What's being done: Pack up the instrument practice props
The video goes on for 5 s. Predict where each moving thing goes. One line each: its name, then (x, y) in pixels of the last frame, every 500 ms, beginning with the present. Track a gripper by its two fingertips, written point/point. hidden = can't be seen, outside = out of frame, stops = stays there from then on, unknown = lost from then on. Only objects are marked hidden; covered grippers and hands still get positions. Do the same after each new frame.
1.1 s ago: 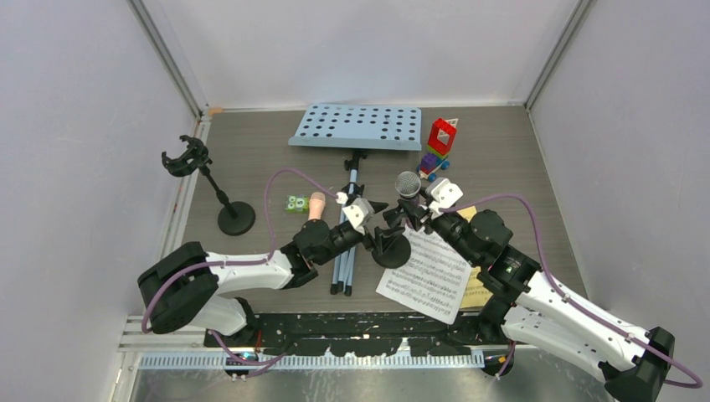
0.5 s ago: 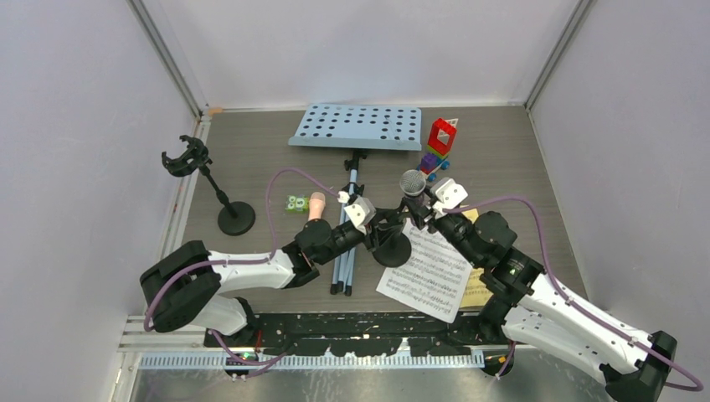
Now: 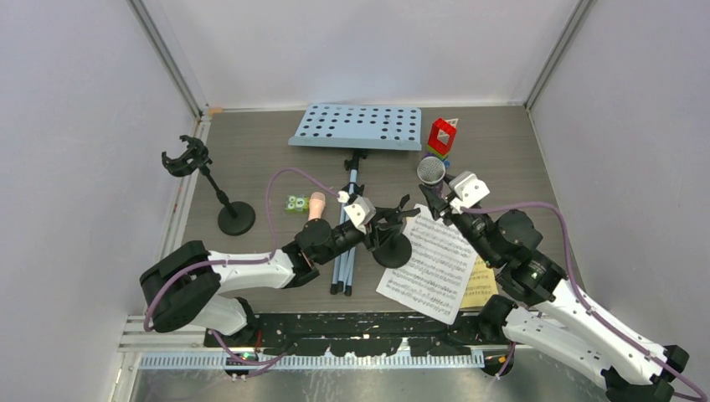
purple glitter microphone: (428, 189) (456, 192) (458, 187) (366, 198) (314, 211) (325, 214) (330, 219) (330, 226) stops
robot's left gripper: (393, 211)/(400, 220) (391, 205)/(406, 225) (365, 189)/(390, 218) (282, 216)/(312, 228) (248, 231)/(281, 235) (240, 229)/(277, 237) (222, 232)/(259, 238) (229, 231)/(267, 238) (230, 231)/(267, 238) (248, 231)/(285, 242) (252, 233)/(289, 244)
robot's right gripper: (423, 183)/(438, 172) (445, 187)/(462, 176) (462, 171)/(480, 165) (371, 171)/(386, 165) (298, 198)/(313, 193) (326, 191)/(341, 191) (327, 199)/(340, 201) (328, 211)/(342, 213) (326, 210)/(346, 212) (325, 174)/(360, 172) (448, 156)/(477, 173)

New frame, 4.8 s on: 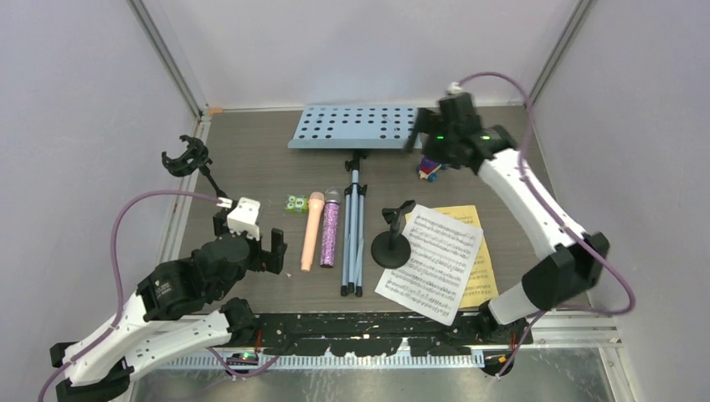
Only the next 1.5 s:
robot's left gripper: (250, 232)/(287, 243) (253, 235)/(290, 244) (258, 238)/(295, 247) (230, 241)/(263, 248)
robot's right gripper: (404, 149)/(436, 160) (468, 180)/(501, 198) (464, 208)/(497, 221) (474, 218)/(507, 226)

